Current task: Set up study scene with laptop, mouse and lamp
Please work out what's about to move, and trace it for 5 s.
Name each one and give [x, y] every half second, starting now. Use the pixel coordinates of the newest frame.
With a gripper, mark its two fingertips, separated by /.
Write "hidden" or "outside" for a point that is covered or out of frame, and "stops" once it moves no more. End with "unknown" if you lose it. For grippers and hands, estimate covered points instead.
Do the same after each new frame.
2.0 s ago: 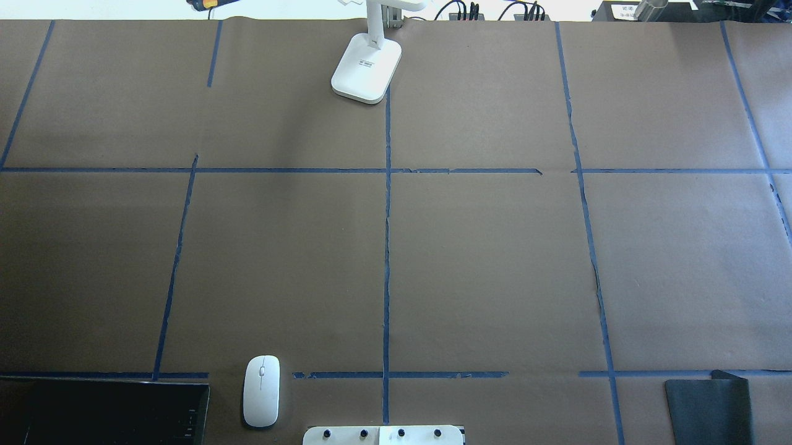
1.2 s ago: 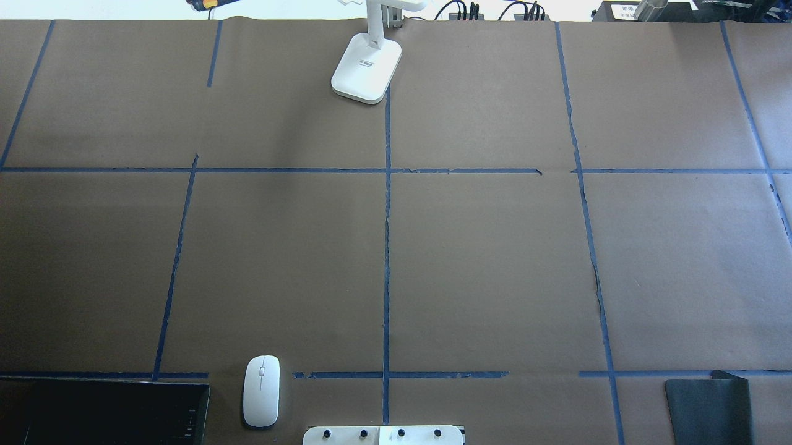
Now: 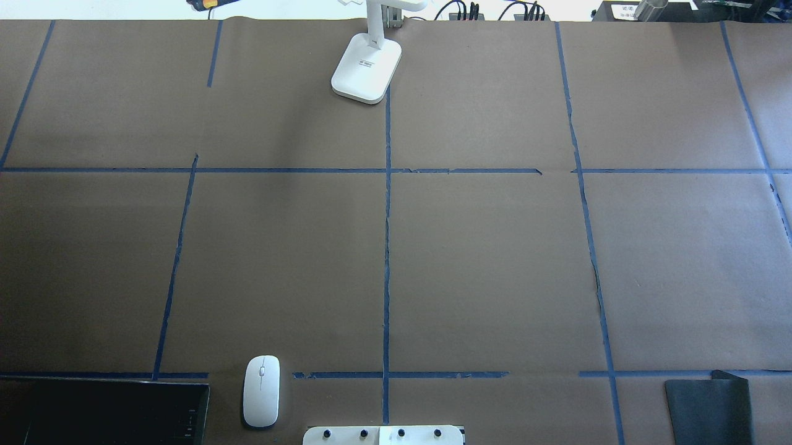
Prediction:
gray laptop: [109, 415] [109, 415] [109, 415] [109, 415] [109, 415] [109, 415] [109, 412] [109, 402] [112, 390] [113, 359] [131, 295]
robot's left gripper: outside outside [38, 210]/[41, 258] [65, 291]/[50, 352] [60, 332]/[35, 399] [52, 344]/[28, 410] [57, 353]/[41, 400] [57, 370]/[55, 374] [56, 347]/[54, 351] [49, 292]/[47, 296] [84, 212]/[83, 216]

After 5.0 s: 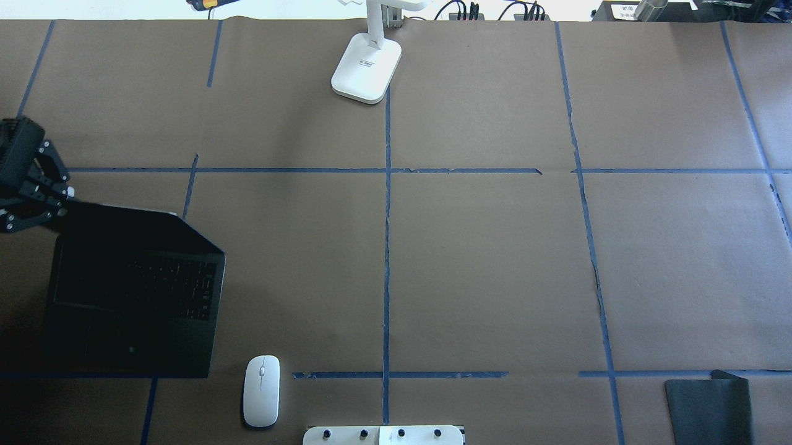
gray laptop: [132, 292] [182, 214] [235, 164] [275, 150] [279, 148] stops
robot's left gripper: [87, 208]/[86, 212] [155, 135]/[154, 138] [221, 89]/[221, 92] [264, 85]/[264, 87] [280, 74]/[280, 87] [265, 54]/[264, 81] [190, 75]/[190, 109] [106, 108]/[111, 145] outside/[15, 161] outside outside
robot's right gripper: outside outside outside outside outside outside outside outside outside outside [761, 265]/outside

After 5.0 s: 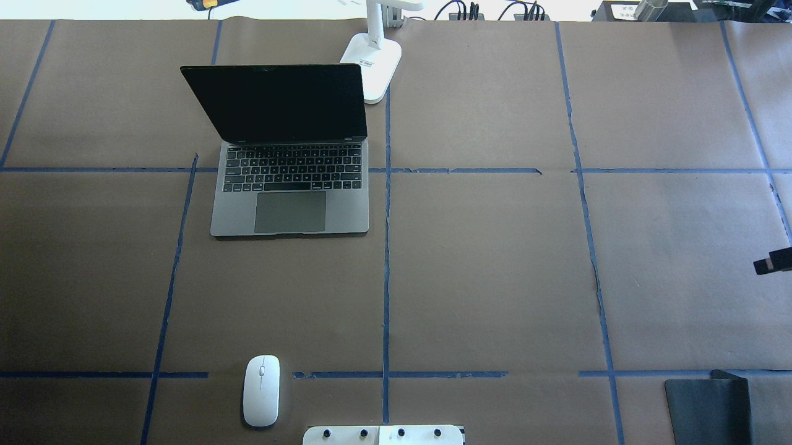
dark mouse pad: [710, 413] [710, 413] [710, 413] [710, 413] [710, 413] [710, 413] [710, 413] [703, 415] [687, 412] [637, 388] [557, 326]
robot's right gripper: [759, 268]/outside [738, 323]/[783, 324] [738, 368]/[785, 368] [713, 391]/[759, 391] [721, 394]/[760, 394] [722, 394]/[758, 393] [727, 393]/[748, 393] [723, 391]/[736, 391] [713, 386]/[714, 386] [653, 351]/[654, 351] [584, 288]/[585, 288]

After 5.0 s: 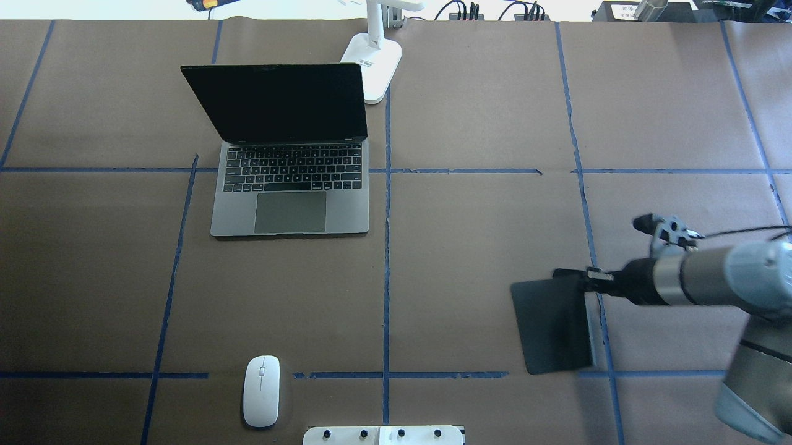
dark mouse pad: [553, 323] [481, 259] [434, 211] [427, 195] stops
robot's left gripper: outside outside outside outside outside outside outside outside/[18, 215] [47, 240]/[103, 246] [145, 295]/[202, 298] [205, 363]/[260, 369]
robot's right gripper: [580, 285]/[581, 285] [499, 216]/[499, 216] [455, 170]/[456, 170] [451, 157]/[452, 157] [451, 157]/[457, 159] [453, 143]/[487, 155] [517, 137]/[563, 141] [640, 144]/[689, 133] outside outside outside

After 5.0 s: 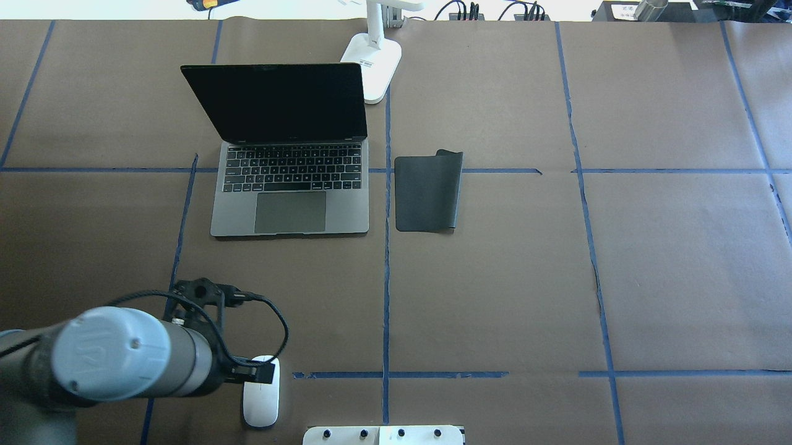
white computer mouse: [261, 391] [261, 391] [261, 391] [261, 391] [261, 391] [262, 391] [264, 391] [267, 383] [329, 325] [384, 270] [414, 224]
robot's left gripper: [207, 365]/[262, 371] [231, 382]/[285, 380] [231, 388]/[284, 385] [231, 398]/[284, 396] [233, 398]/[286, 398] [237, 398]/[289, 398] [247, 397]/[282, 397] [251, 390]/[286, 390] [299, 344]/[334, 345] [373, 266]/[406, 266] [417, 201]/[448, 201]

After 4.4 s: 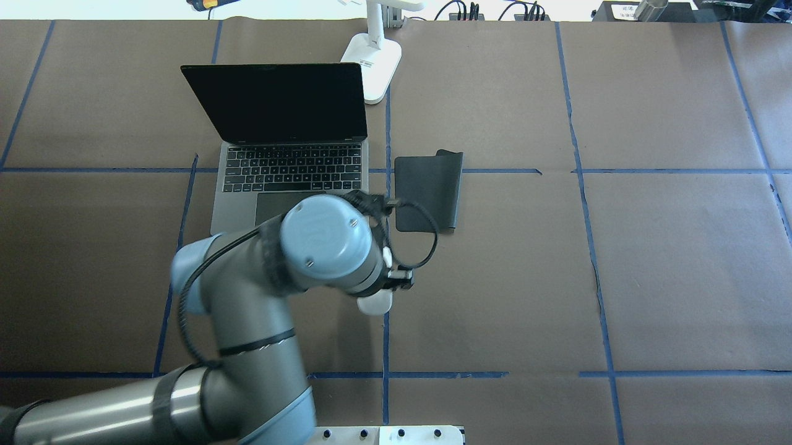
white computer mouse: [375, 283] [405, 237] [435, 191] [442, 179] [436, 184] stops
robot's left gripper: [354, 287]/[388, 288] [407, 216]/[438, 216] [432, 181]/[461, 181] [424, 178]/[453, 179] [418, 181]/[456, 182] [407, 186]/[452, 186] [332, 211]/[381, 212] [185, 212]/[236, 220] outside/[22, 205] outside outside

